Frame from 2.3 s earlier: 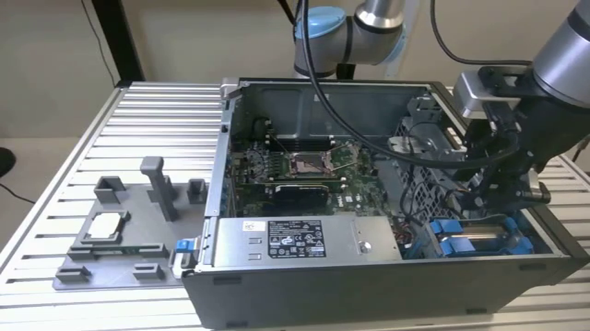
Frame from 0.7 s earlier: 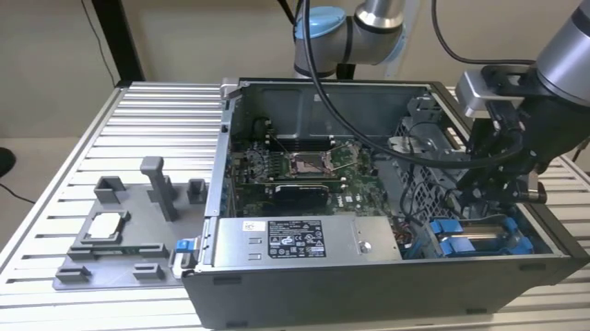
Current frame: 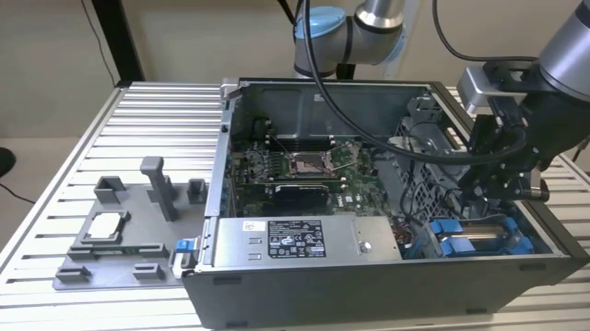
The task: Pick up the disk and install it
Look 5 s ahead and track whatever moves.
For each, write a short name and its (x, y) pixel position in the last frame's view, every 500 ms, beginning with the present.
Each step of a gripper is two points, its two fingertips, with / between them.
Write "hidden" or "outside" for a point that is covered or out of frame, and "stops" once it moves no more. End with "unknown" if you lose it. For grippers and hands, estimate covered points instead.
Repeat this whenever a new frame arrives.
gripper: (469, 190)/(469, 190) (469, 190)/(469, 190) (469, 190)/(469, 190) (469, 190)/(469, 190) (466, 192)/(466, 192) (472, 193)/(472, 193) (478, 195)/(478, 195) (486, 198)/(486, 198) (488, 202)/(488, 202) (490, 206)/(490, 206) (491, 208)/(491, 208)

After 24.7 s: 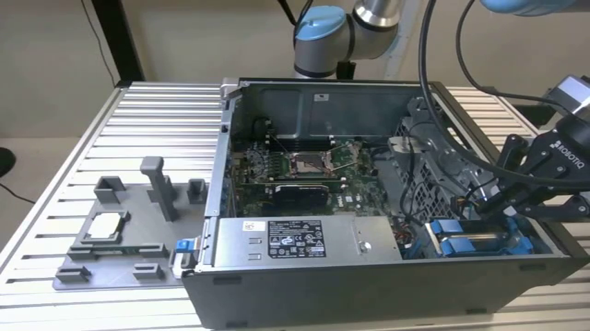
gripper: (489, 215)/(489, 215) (489, 215)/(489, 215) (489, 216)/(489, 216) (488, 218)/(488, 218) (487, 219)/(487, 219) (478, 189)/(515, 241) (482, 182)/(521, 235) (488, 174)/(529, 227) (490, 169)/(532, 222) stops

